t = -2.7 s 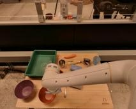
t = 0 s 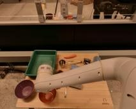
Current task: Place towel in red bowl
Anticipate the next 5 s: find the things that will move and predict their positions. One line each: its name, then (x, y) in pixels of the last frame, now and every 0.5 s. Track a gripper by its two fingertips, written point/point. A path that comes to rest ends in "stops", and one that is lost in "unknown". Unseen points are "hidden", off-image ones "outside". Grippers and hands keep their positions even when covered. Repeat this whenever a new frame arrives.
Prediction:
blue-gray towel: (41, 88) (41, 88) (41, 88) (41, 88) (41, 88) (43, 91) (46, 95) stops
robot's right gripper: (45, 90)/(42, 87) (45, 89)/(41, 87) (45, 90)/(40, 86) (45, 91)/(38, 85) stops

